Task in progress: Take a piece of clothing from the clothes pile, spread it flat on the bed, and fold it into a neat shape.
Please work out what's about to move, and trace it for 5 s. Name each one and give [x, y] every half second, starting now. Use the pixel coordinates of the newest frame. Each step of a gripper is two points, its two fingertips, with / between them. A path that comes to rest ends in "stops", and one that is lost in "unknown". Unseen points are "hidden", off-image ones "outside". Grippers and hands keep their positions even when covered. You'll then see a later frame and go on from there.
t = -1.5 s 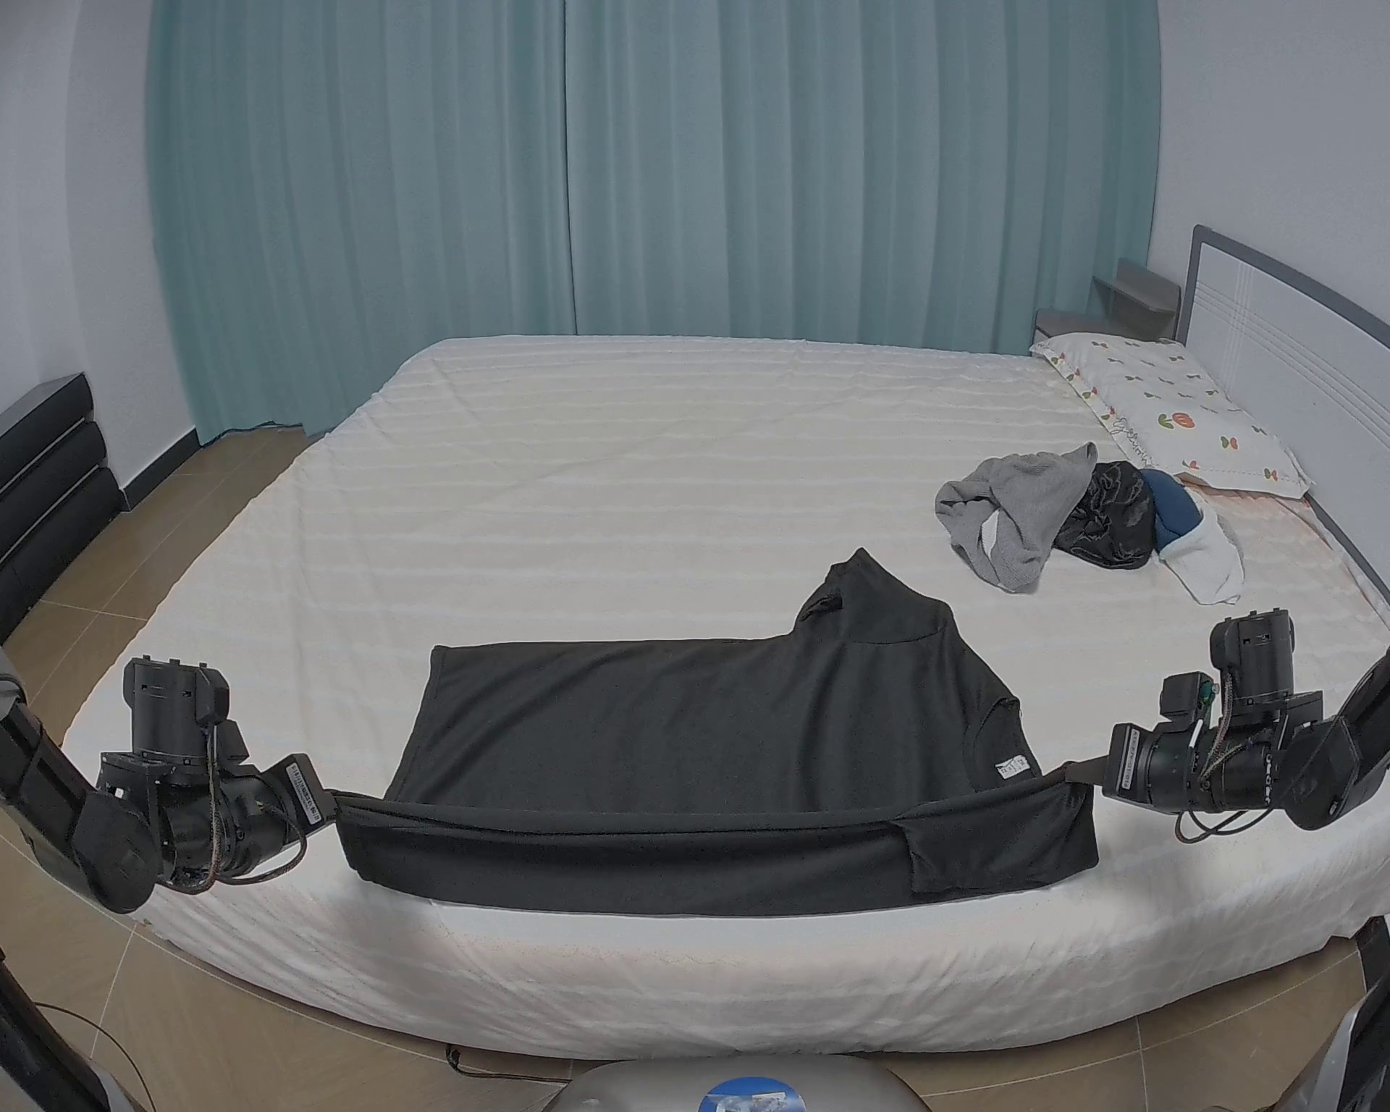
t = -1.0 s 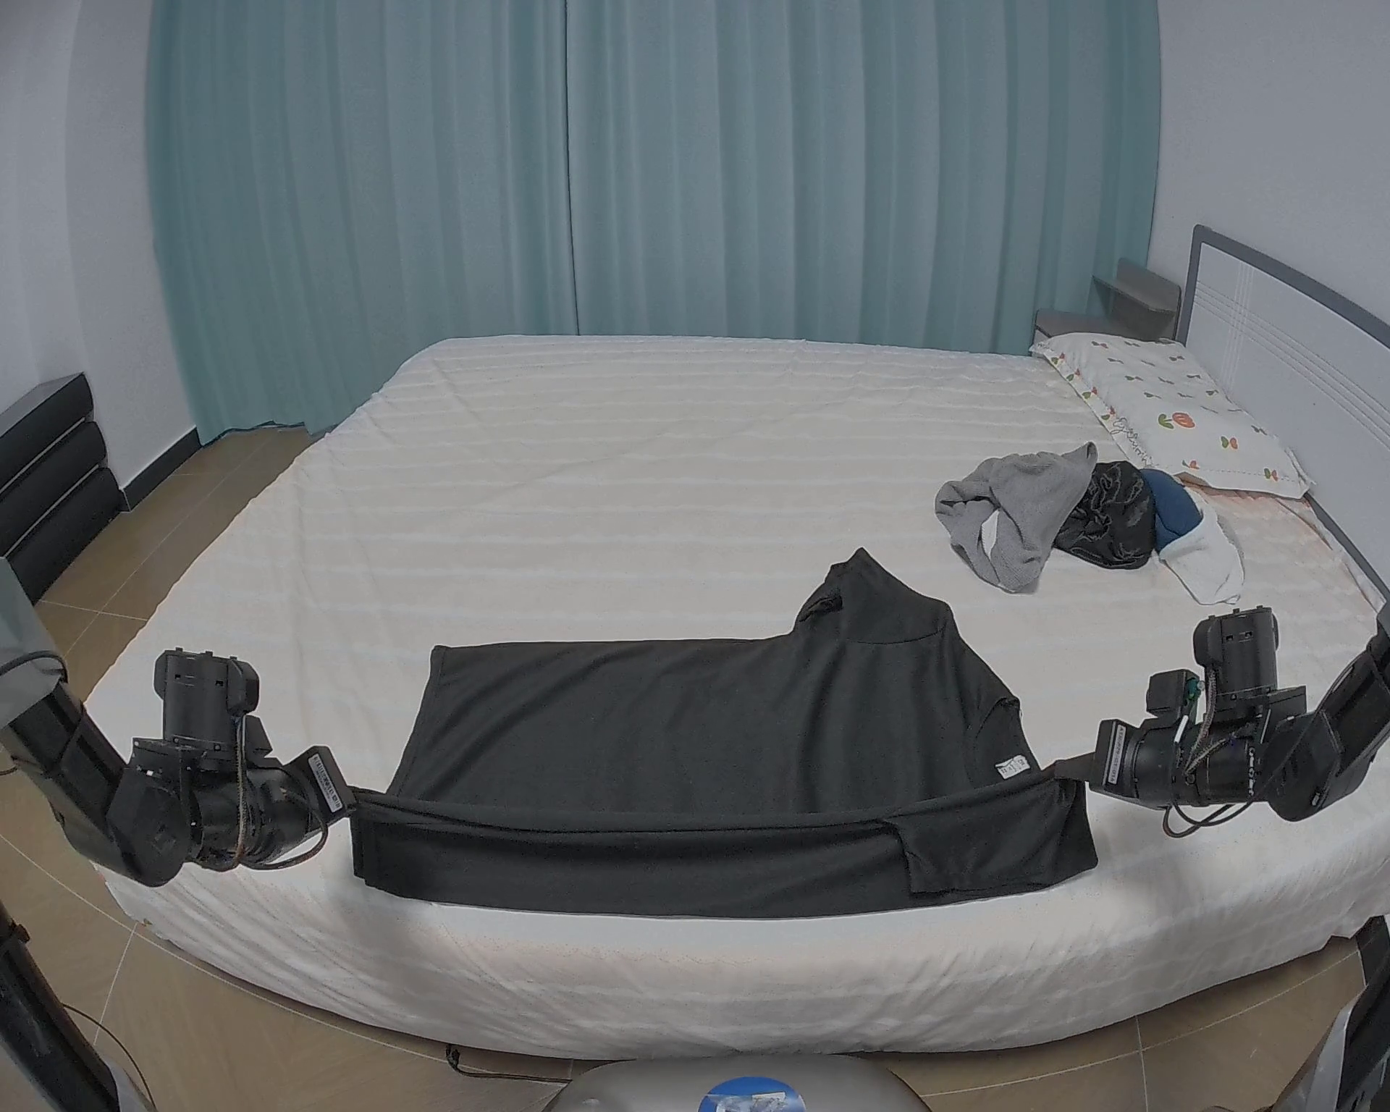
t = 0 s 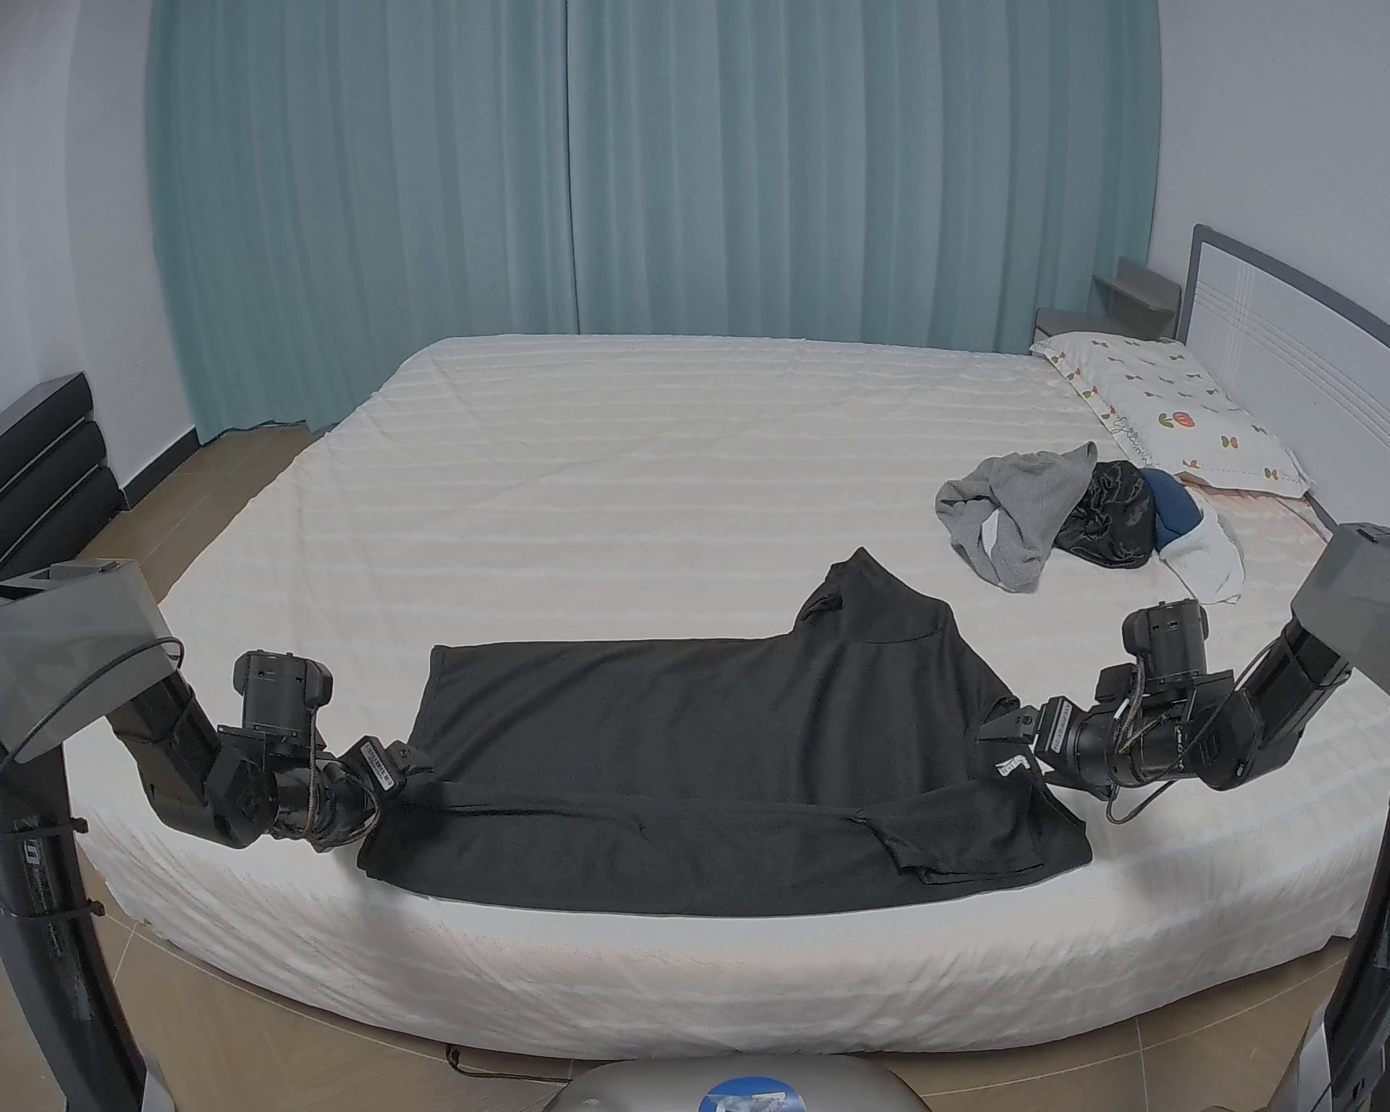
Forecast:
black t-shirt: [747, 764] [747, 776] [747, 788] stops
robot's left gripper: [360, 823]/[427, 769] [350, 802]/[399, 724] [361, 823]/[410, 744] [413, 862]/[475, 792] [422, 859]/[494, 800] [403, 821]/[461, 748] [370, 800]/[417, 720] [377, 813]/[437, 747] [407, 793]/[411, 789] [396, 808]/[400, 804] [394, 807]/[397, 803]
robot's right gripper: [984, 733]/[1048, 774] [1002, 714]/[1050, 783] [1014, 730]/[1059, 798] [1014, 737]/[1058, 805] [1007, 744]/[1053, 810] [1005, 745]/[1051, 811] [1006, 746]/[1052, 812] [1006, 745]/[1053, 811] [1018, 735]/[1067, 794] [998, 754]/[1049, 802] [1019, 806]/[1031, 813]

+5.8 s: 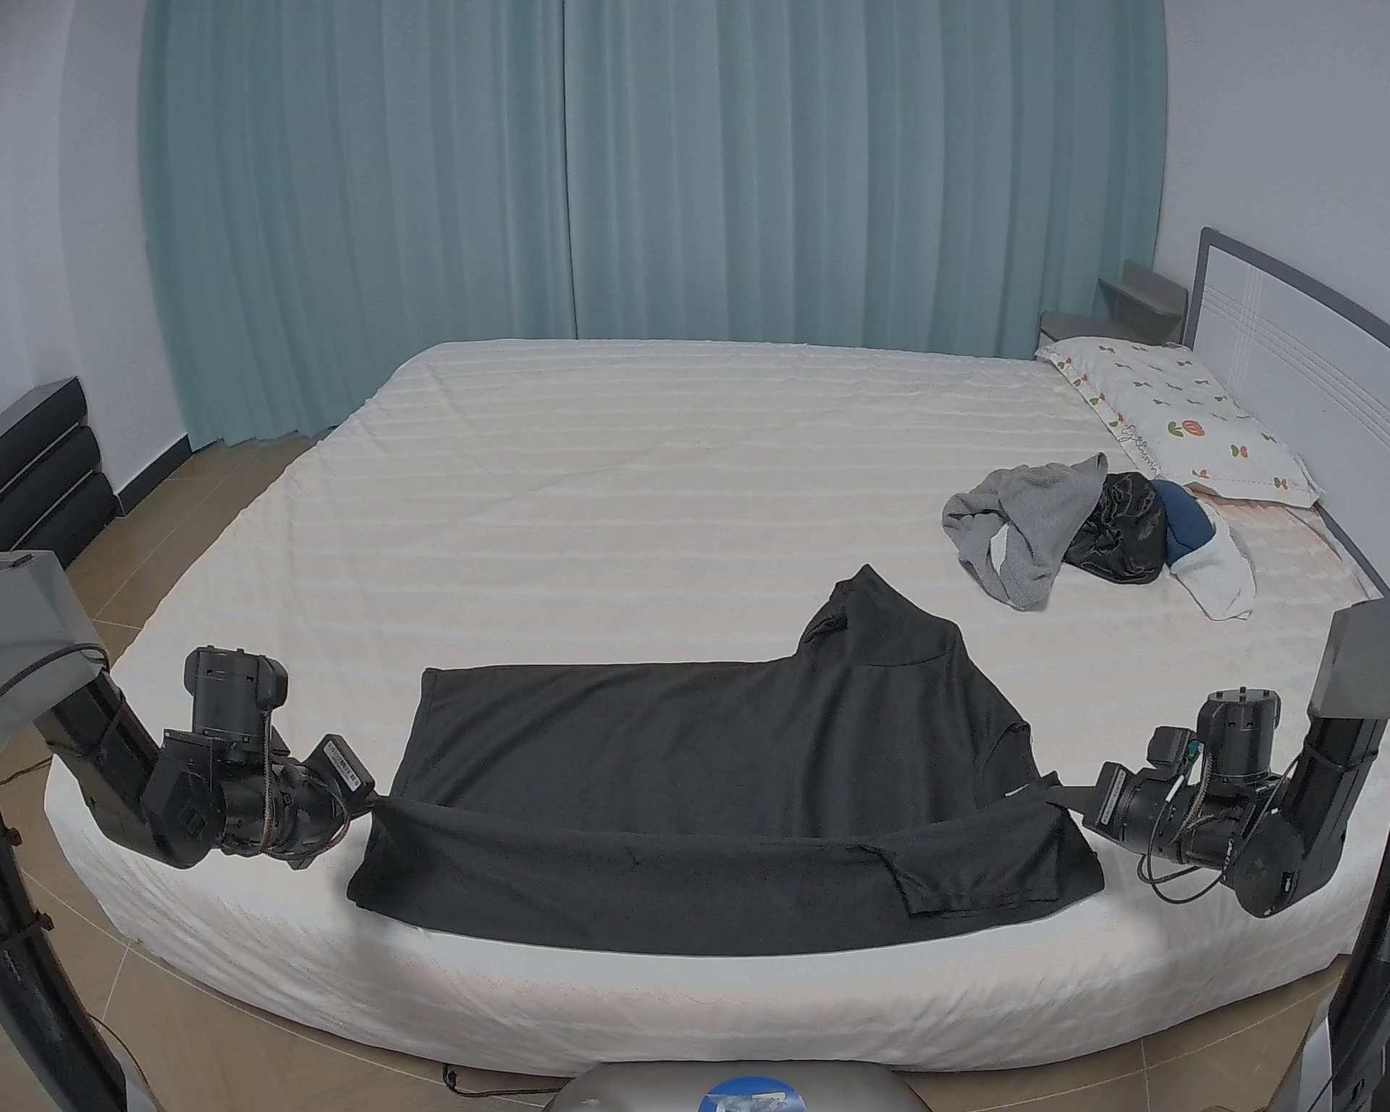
black t-shirt: [747, 793] [749, 793] [749, 793] [749, 795] [748, 797] [746, 800] [745, 801] [745, 804] [745, 816] [745, 827] [745, 830]
robot's left gripper: [372, 806]/[375, 802] [347, 816]/[351, 812] [332, 833]/[336, 829] [319, 873]/[324, 871] [324, 870]/[330, 868] [364, 854]/[369, 851] [380, 846]/[392, 837] [347, 863]/[415, 800] [334, 855]/[393, 782] [333, 848]/[391, 775] [356, 759]/[412, 685]
robot's right gripper: [1052, 791]/[1055, 793] [1069, 784]/[1072, 785] [1088, 799]/[1091, 799] [1103, 809]/[1106, 809] [1088, 832]/[1092, 831] [1053, 807]/[1057, 806] [1021, 801]/[1031, 801] [1005, 757]/[1061, 786] [1022, 740]/[1072, 780] [1021, 738]/[1069, 781] [1016, 737]/[1059, 784]

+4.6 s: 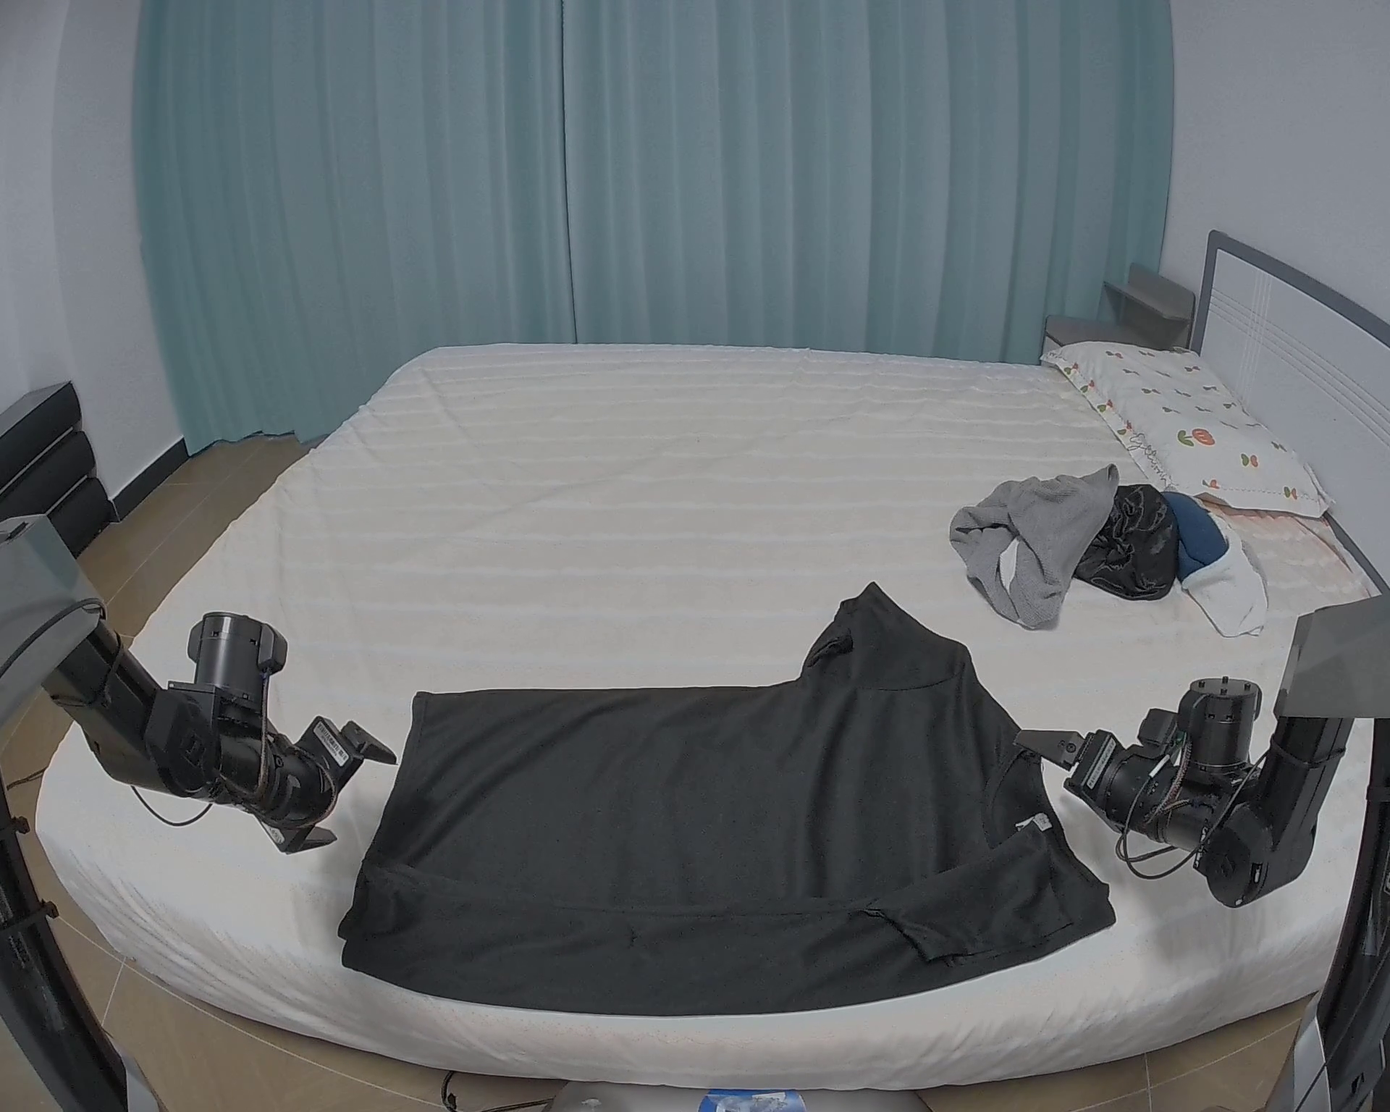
robot's left gripper: [333, 837]/[392, 764] [369, 732]/[424, 660] [403, 692]/[455, 636] [412, 712]/[459, 659] [433, 695]/[444, 683] [421, 687]/[425, 684] [412, 674]/[415, 671] [394, 661]/[397, 657] stops
robot's right gripper: [1022, 735]/[1067, 780] [1015, 739]/[1058, 785] [1005, 753]/[1046, 801] [998, 759]/[1039, 808] [997, 757]/[1038, 806] [978, 720]/[1023, 769] [959, 634]/[1013, 683] [927, 621]/[987, 664] [951, 666]/[1006, 709] [1003, 717]/[1006, 719] [1025, 727]/[1028, 729]

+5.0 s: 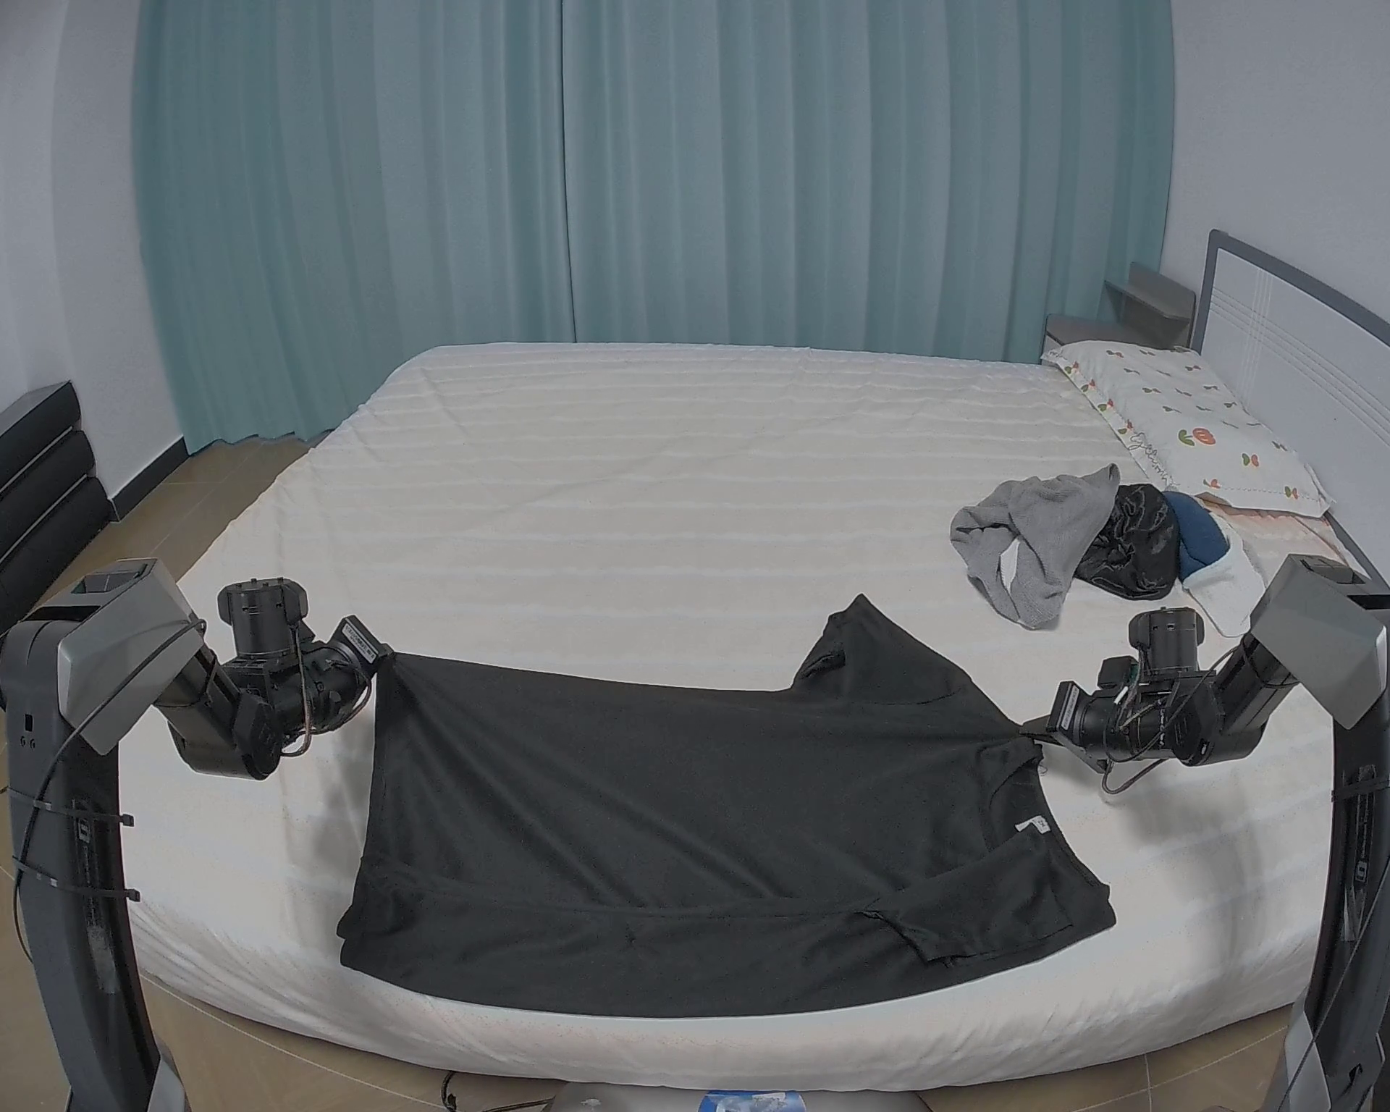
black t-shirt: [730, 827] [730, 827] [726, 823] [723, 819] [719, 814] [721, 810] [722, 805] [723, 816] [723, 837] [726, 861] [731, 872]
robot's left gripper: [385, 658]/[388, 654] [385, 659]/[388, 655] [386, 662]/[389, 658] [385, 662]/[388, 659] [375, 649]/[377, 645] [376, 648]/[379, 644] [382, 643]/[385, 639] [379, 652]/[381, 649] [370, 678]/[373, 674] [365, 746]/[368, 742] [368, 811]/[372, 808]
robot's right gripper: [1025, 727]/[1028, 729] [969, 660]/[1022, 696] [907, 655]/[965, 686] [945, 660]/[949, 663] [971, 615]/[974, 618] [978, 597]/[981, 600] [992, 594]/[995, 597] [995, 621]/[998, 625] [1004, 659]/[1007, 662] [1018, 722]/[1021, 725] [1032, 781]/[1036, 783]

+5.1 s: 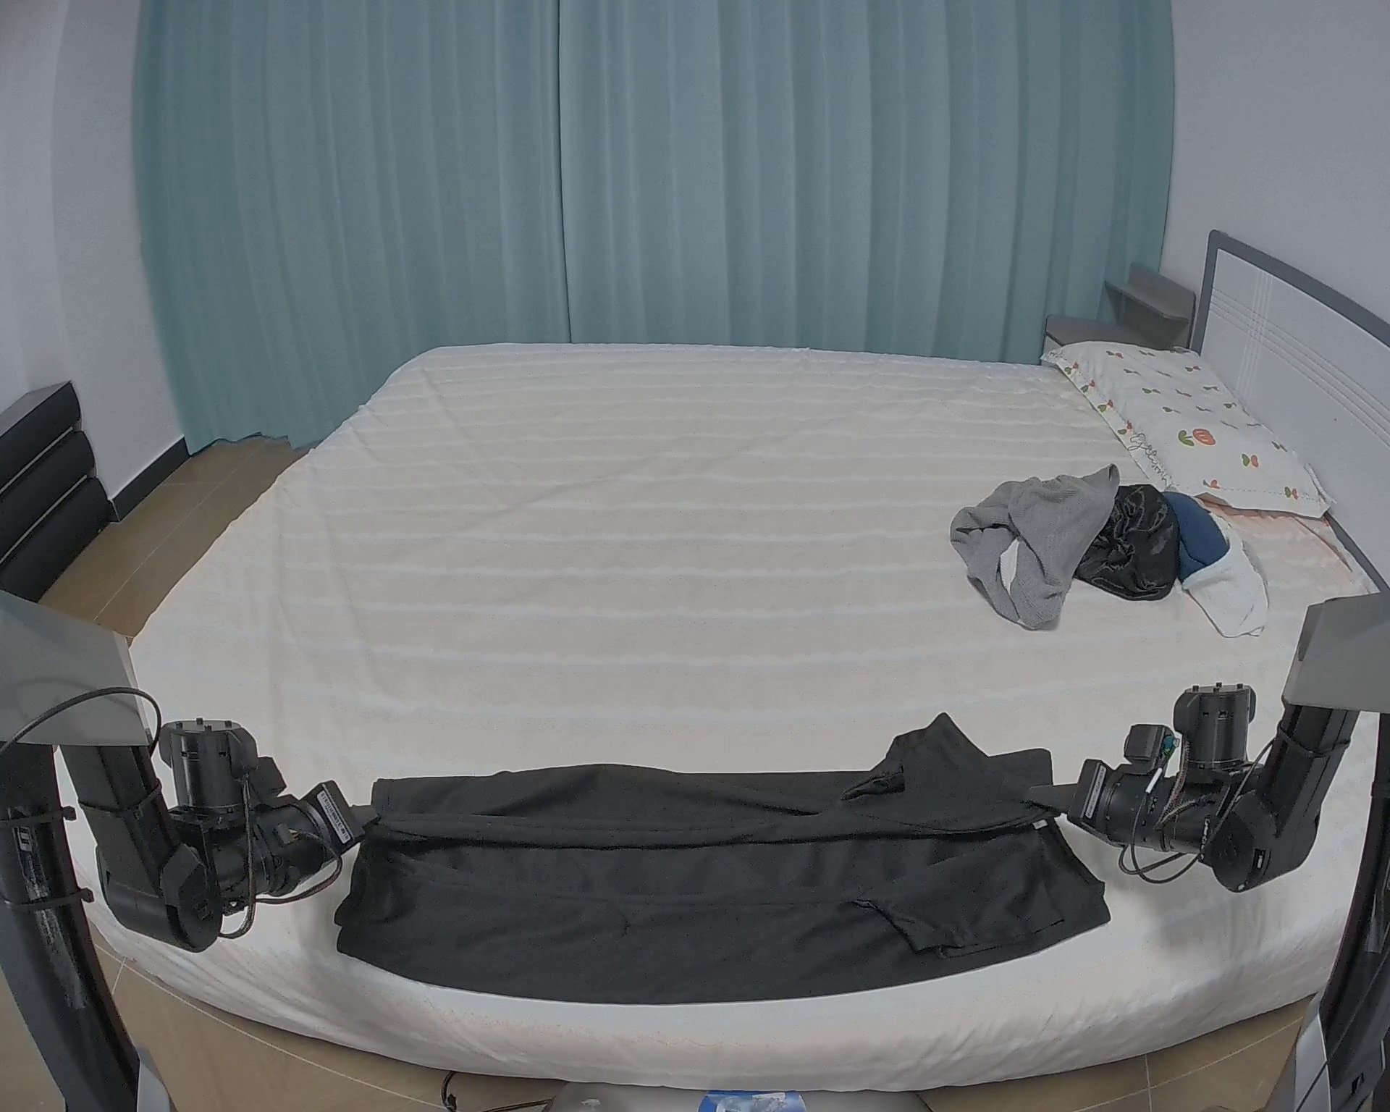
robot's left gripper: [369, 818]/[372, 815] [368, 843]/[372, 841] [339, 860]/[400, 818] [352, 802]/[404, 743] [403, 782]/[413, 774] [365, 775]/[368, 772] [361, 774]/[364, 770] [360, 775]/[363, 772] [361, 779]/[364, 776] [339, 806]/[393, 749] [338, 807]/[390, 746]
robot's right gripper: [1032, 791]/[1035, 793] [1036, 820]/[1039, 821] [1020, 779]/[1067, 810] [1023, 700]/[1060, 755] [1019, 698]/[1053, 757] [1012, 700]/[1050, 759] [997, 709]/[1035, 764] [1026, 736]/[1029, 739] [1039, 722]/[1041, 726] [1025, 706]/[1052, 745] [930, 709]/[986, 768]

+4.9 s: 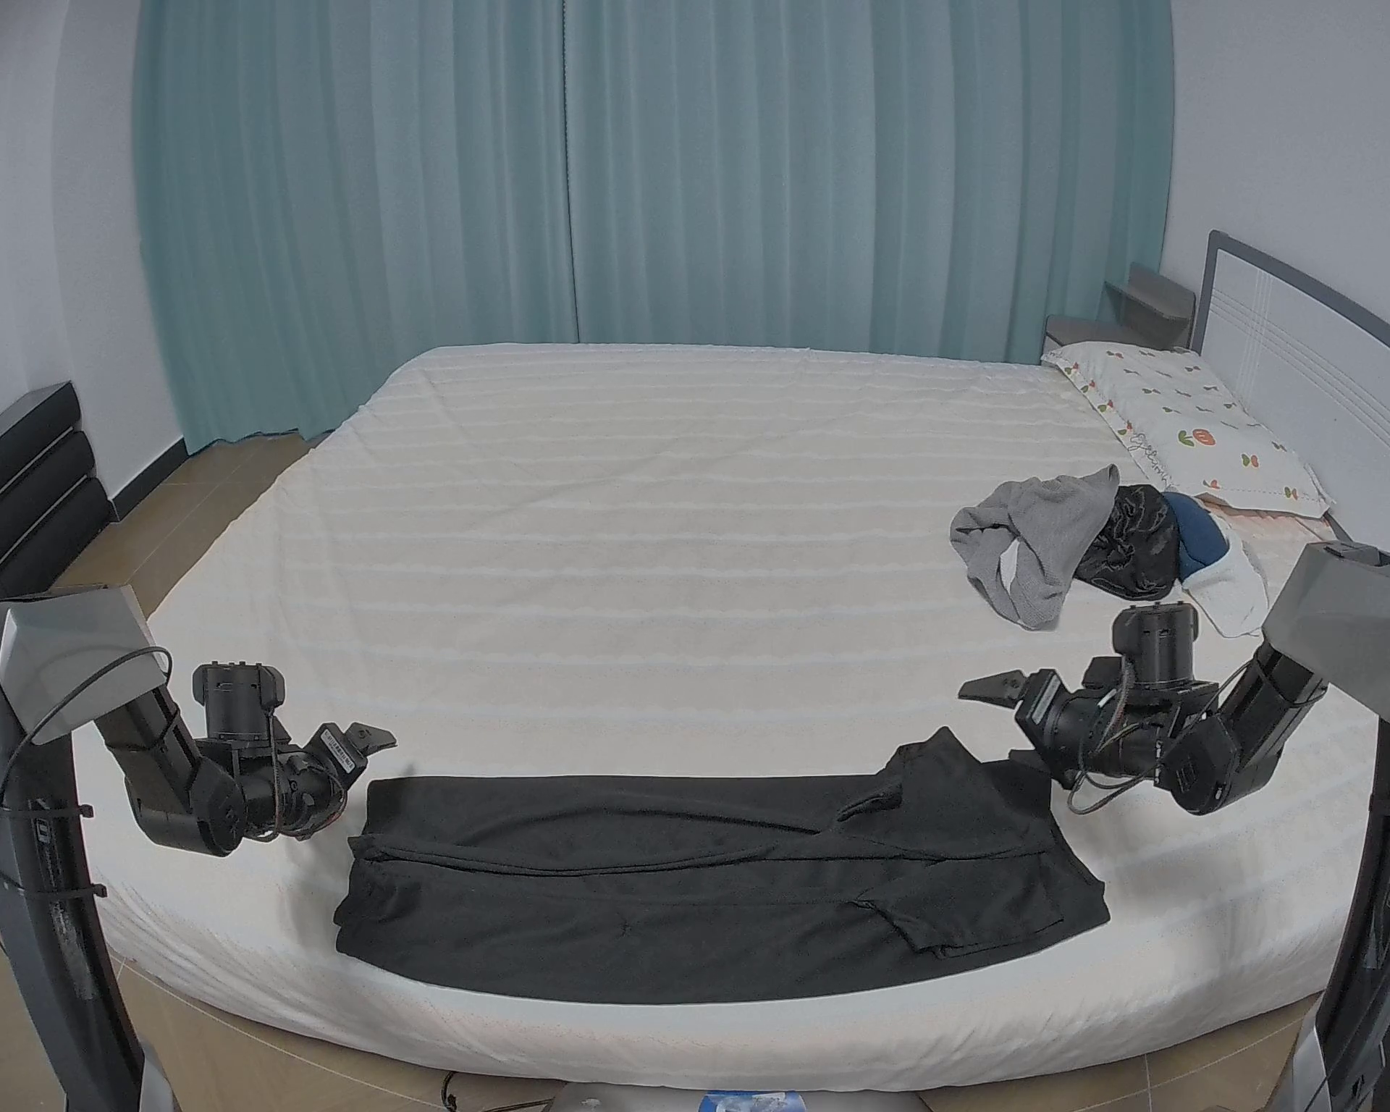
robot's left gripper: [339, 806]/[390, 745] [337, 801]/[387, 740] [337, 802]/[387, 741] [337, 801]/[387, 740] [330, 800]/[373, 731] [319, 857]/[360, 783] [312, 859]/[352, 784] [311, 861]/[351, 786] [325, 870]/[369, 796] [354, 850]/[399, 786] [383, 826]/[386, 822]
robot's right gripper: [965, 689]/[1013, 750] [858, 751]/[930, 802] [804, 725]/[876, 777] [823, 667]/[883, 731] [939, 709]/[1000, 757] [965, 760]/[1024, 797] [992, 803]/[995, 805] [1017, 813]/[1020, 815] [1035, 827]/[1038, 829] [1024, 828]/[1047, 836] [1009, 786]/[1071, 816]

